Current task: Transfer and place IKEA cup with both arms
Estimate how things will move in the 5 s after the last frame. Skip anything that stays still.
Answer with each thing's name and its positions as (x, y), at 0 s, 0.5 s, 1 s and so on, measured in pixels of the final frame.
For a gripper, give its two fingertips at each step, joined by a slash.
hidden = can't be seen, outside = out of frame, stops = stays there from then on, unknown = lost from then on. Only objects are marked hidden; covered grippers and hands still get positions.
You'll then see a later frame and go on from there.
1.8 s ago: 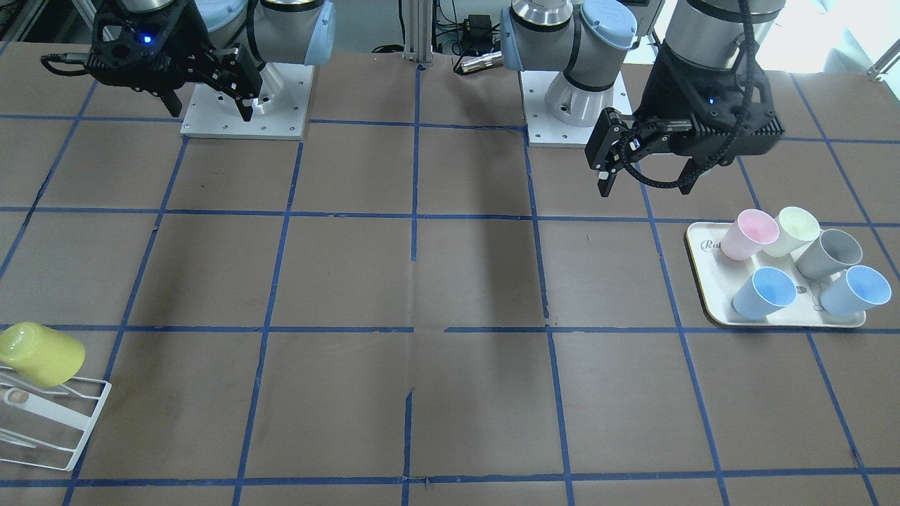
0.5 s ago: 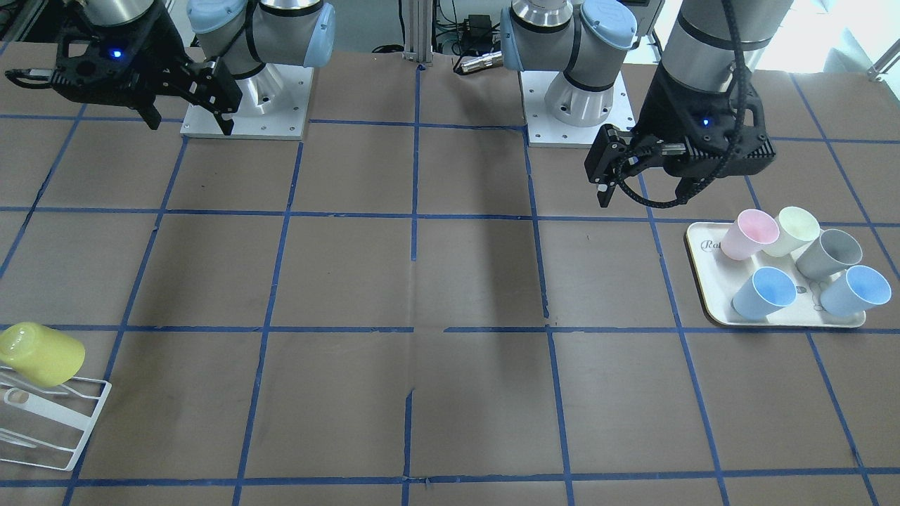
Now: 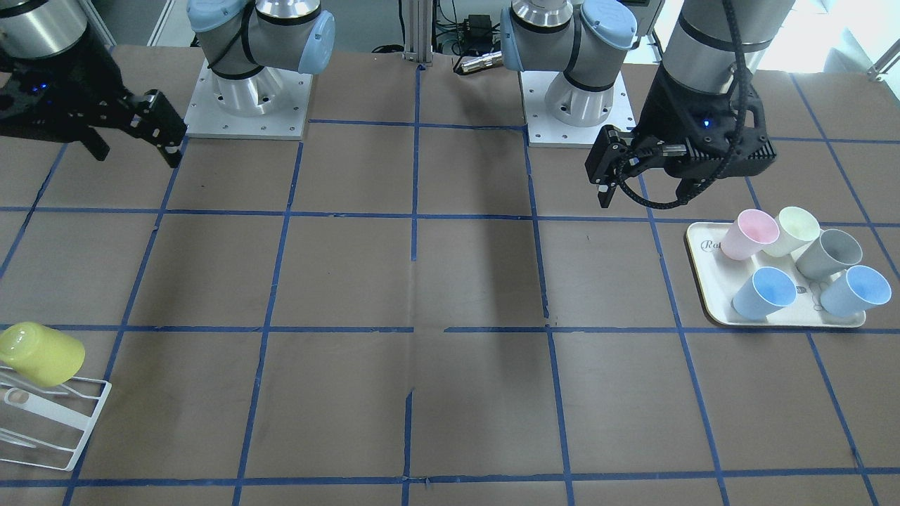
yellow plastic cup: (41, 353) (41, 353) (41, 353) (41, 354) (42, 355) (43, 356) (46, 356) (40, 355) (27, 347) (13, 326) (4, 295)
robot's left gripper: (676, 201)/(605, 204) (676, 201)/(605, 204) (676, 203)/(606, 205) (676, 207)/(606, 210) (676, 208)/(605, 211) (675, 209)/(605, 212) (676, 210)/(605, 213) (677, 210)/(606, 213) (678, 210)/(607, 213) (669, 209)/(599, 209) (636, 206)/(572, 198)
robot's right gripper: (149, 186)/(82, 179) (78, 253)/(10, 247) (45, 307)/outside (51, 332)/outside (65, 341)/(3, 340) (68, 349)/(7, 349) (61, 356)/(11, 355) (54, 356)/(11, 356) (34, 350)/outside (11, 334)/outside (5, 285)/outside

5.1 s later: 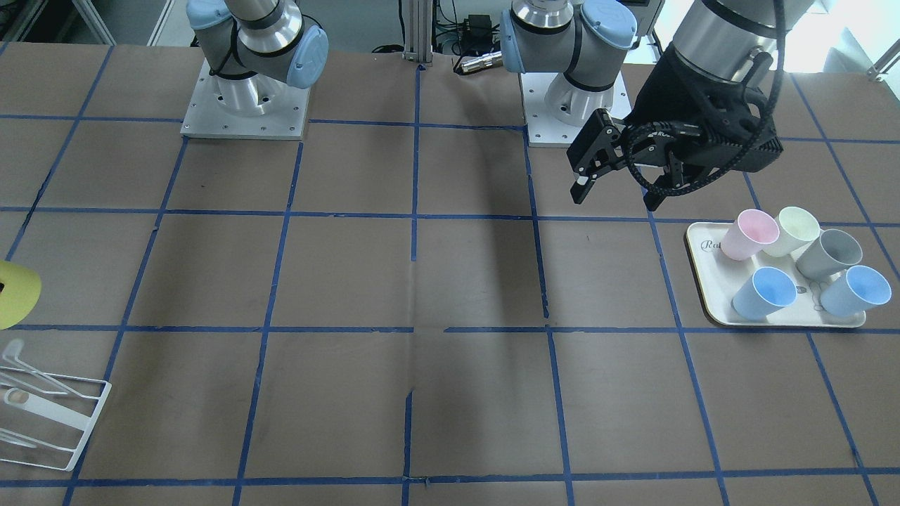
yellow plastic cup: (3, 291) (96, 253) (189, 215) (283, 178) (317, 157) (348, 137) (364, 131) (371, 127) stops
robot's left gripper: (628, 206)/(566, 195) (563, 196)/(530, 163) (514, 163)/(527, 101) (481, 170)/(479, 77) (435, 189)/(416, 94) (415, 175)/(395, 80) (404, 159)/(385, 61) (400, 133)/(382, 32) (404, 147)/(386, 54) (400, 148)/(383, 70) (391, 135)/(380, 84)
robot's right gripper: (14, 276)/outside (127, 216)/(103, 236) (197, 202)/(195, 239) (267, 159)/(272, 204) (317, 126)/(323, 177) (332, 117)/(339, 169) (350, 112)/(357, 165) stops

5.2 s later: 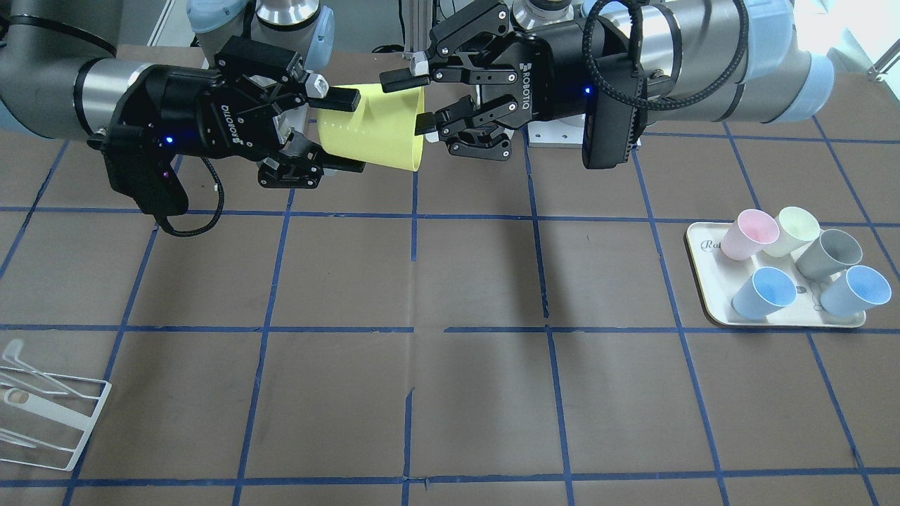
yellow plastic cup: (373, 125) (374, 129) (375, 132) (390, 160) (418, 210) (453, 257) (581, 259) (709, 261) (798, 269) (863, 281) (865, 286)
robot's left gripper: (390, 132)/(379, 85) (383, 114)/(381, 105) (383, 111)/(382, 106) (387, 107)/(386, 103) (403, 151)/(402, 148) (456, 250)/(454, 249) (558, 315)/(556, 315) (688, 280)/(685, 280) (812, 246)/(810, 246) (885, 269)/(882, 268) (858, 290)/(856, 290)
robot's right gripper: (356, 107)/(363, 160) (355, 107)/(363, 160) (344, 96)/(357, 163) (317, 121)/(325, 181) (277, 149)/(264, 189) (239, 129)/(197, 142) (188, 144)/(130, 134) (235, 152)/(174, 141) (248, 153)/(188, 144) (247, 146)/(186, 138) (247, 145)/(185, 137)

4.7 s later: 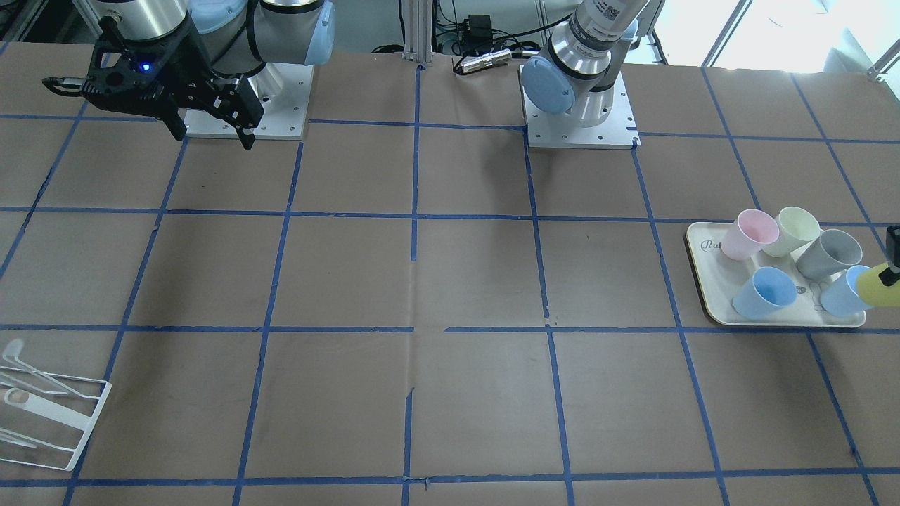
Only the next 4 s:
yellow plastic cup: (883, 285) (857, 286) (831, 286) (805, 287) stops
robot's left gripper: (884, 280)/(882, 280) (847, 290)/(844, 290) (827, 290)/(825, 289) (813, 289)/(806, 288) (851, 281)/(820, 277) (848, 299)/(804, 296) (726, 274)/(656, 278) (651, 207)/(578, 209) (644, 201)/(574, 203)

